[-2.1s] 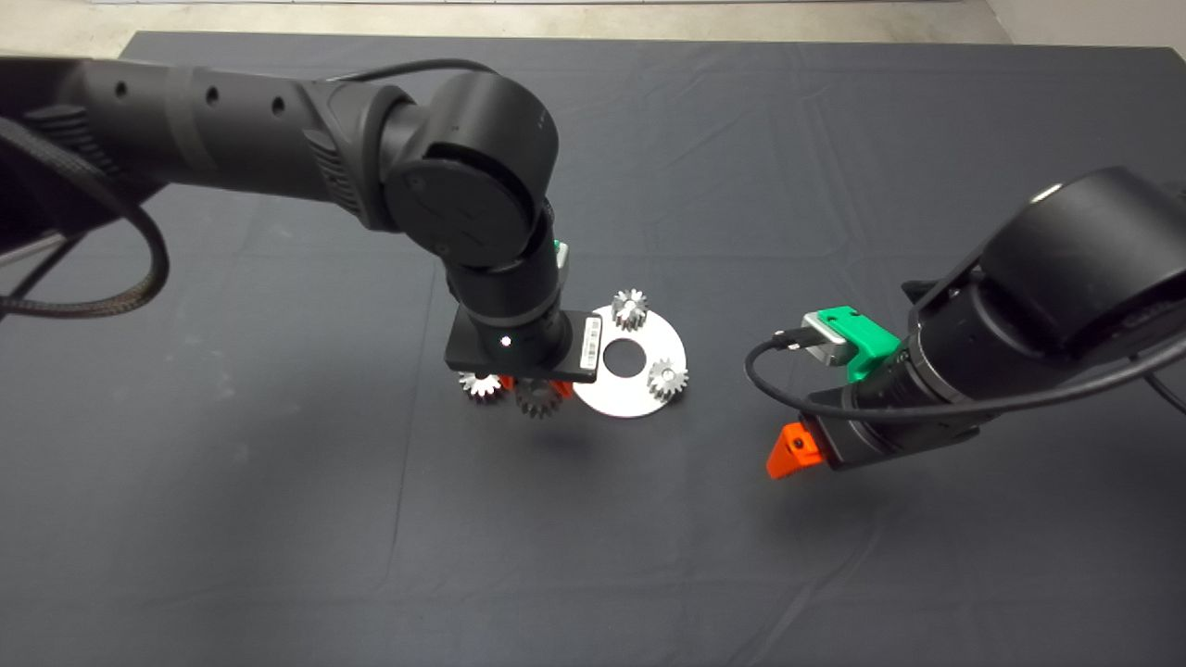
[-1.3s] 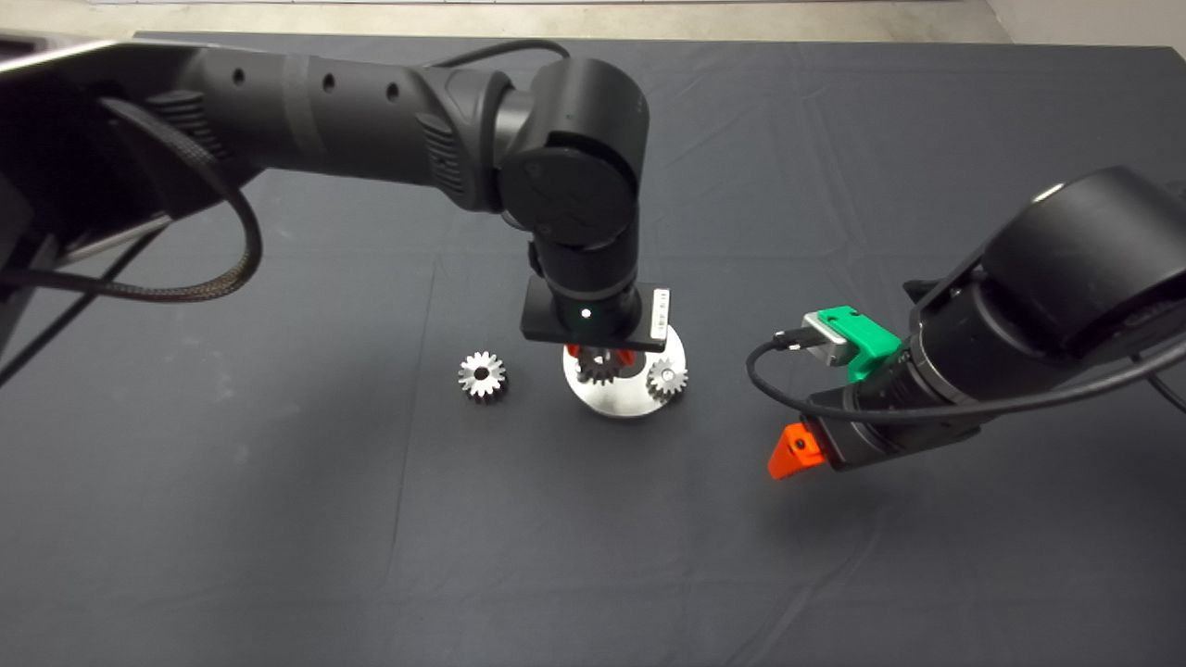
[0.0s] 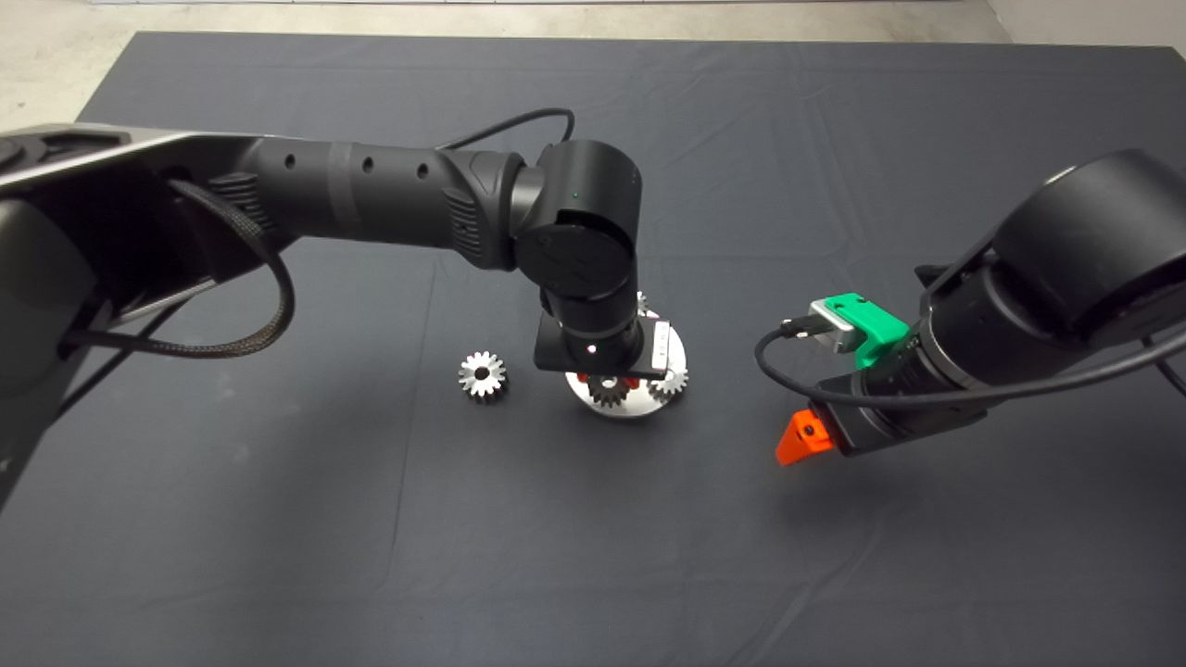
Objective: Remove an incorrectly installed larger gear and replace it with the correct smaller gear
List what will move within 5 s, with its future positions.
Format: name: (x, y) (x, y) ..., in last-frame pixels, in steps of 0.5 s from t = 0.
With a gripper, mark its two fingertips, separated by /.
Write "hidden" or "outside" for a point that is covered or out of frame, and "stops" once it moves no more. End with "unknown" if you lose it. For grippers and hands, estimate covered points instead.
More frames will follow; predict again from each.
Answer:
small silver gear: (608, 387) (601, 377) (598, 370) (588, 362) (584, 359) (589, 362) (594, 364) (589, 359) stops
robot's left gripper: (603, 380)/(626, 381) (598, 372)/(621, 373) (593, 363)/(615, 364) (583, 356)/(605, 358) (574, 351)/(596, 352) (594, 376)/(617, 378) (592, 366)/(614, 368) (586, 347)/(607, 349) (576, 353)/(597, 354) stops
robot's right gripper: (794, 460)/(886, 437) (794, 459)/(886, 437) (795, 458)/(887, 436) (794, 458)/(887, 436) (795, 457)/(887, 435) (805, 453)/(898, 433) (808, 444)/(901, 425) (809, 441)/(903, 421) (811, 440)/(905, 421) (814, 439)/(908, 420) (822, 430)/(917, 411)

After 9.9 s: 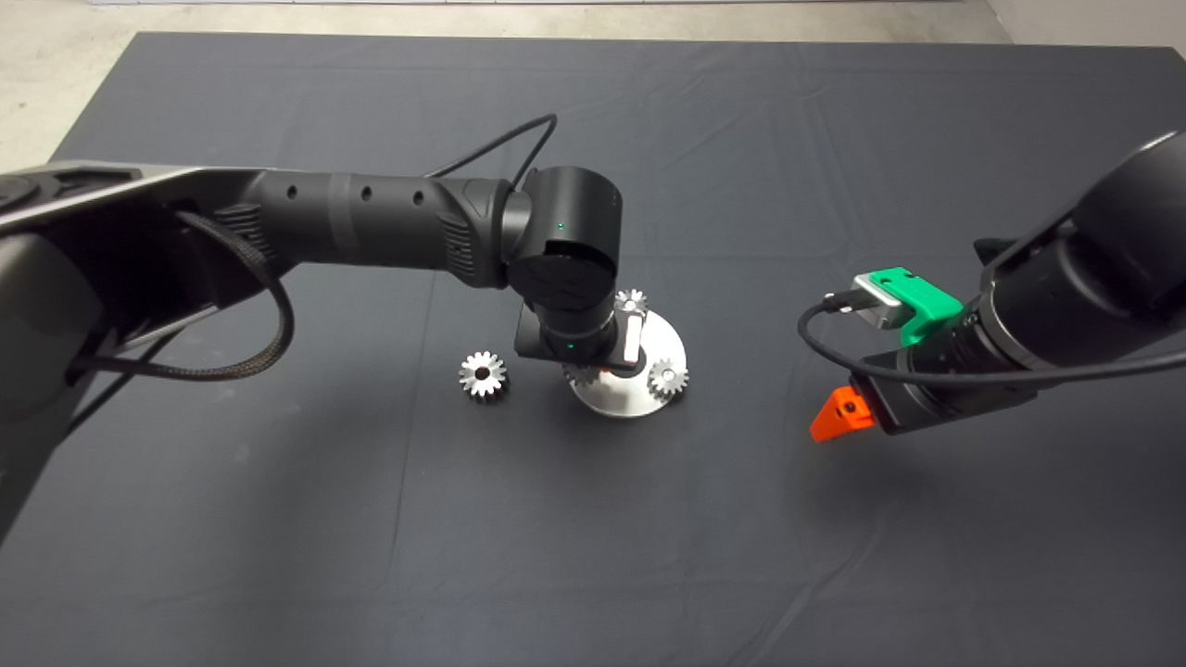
robot's left gripper: (580, 362)/(598, 364) (580, 362)/(598, 364) (580, 361)/(598, 363) (578, 361)/(601, 363) (576, 361)/(605, 364) (575, 361)/(611, 365) (577, 363)/(619, 367) (573, 364)/(624, 369) (562, 335)/(622, 341) (547, 321)/(617, 331) (481, 369)/(569, 379)
robot's right gripper: (828, 437)/(923, 416) (828, 437)/(923, 416) (828, 437)/(923, 416) (828, 437)/(923, 416) (828, 437)/(923, 416) (828, 437)/(923, 416) (828, 436)/(923, 415) (828, 436)/(923, 415) (828, 428)/(923, 408) (830, 394)/(928, 374) (817, 399)/(914, 370)

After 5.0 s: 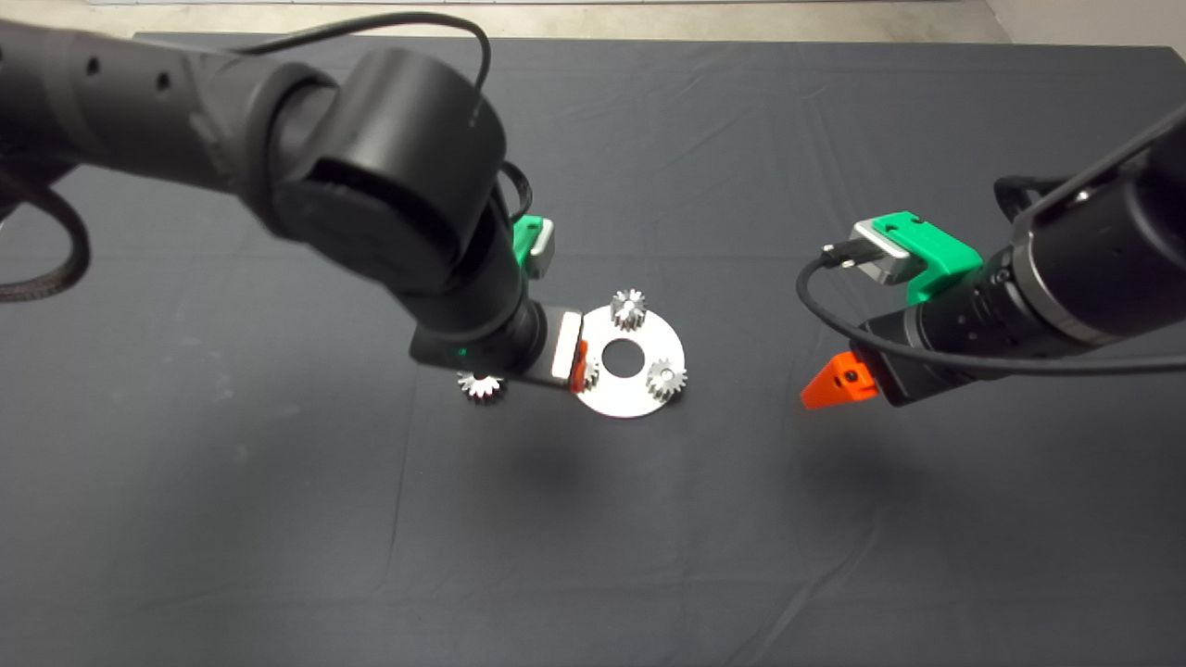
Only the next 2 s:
robot's left gripper: (481, 369)/(569, 379) (423, 436)/(525, 447) (431, 451)/(536, 460) (415, 488)/(524, 497) (389, 549)/(507, 555)
robot's right gripper: (817, 399)/(914, 370) (822, 433)/(921, 403) (837, 470)/(937, 435) (850, 502)/(951, 462) (827, 559)/(923, 510)

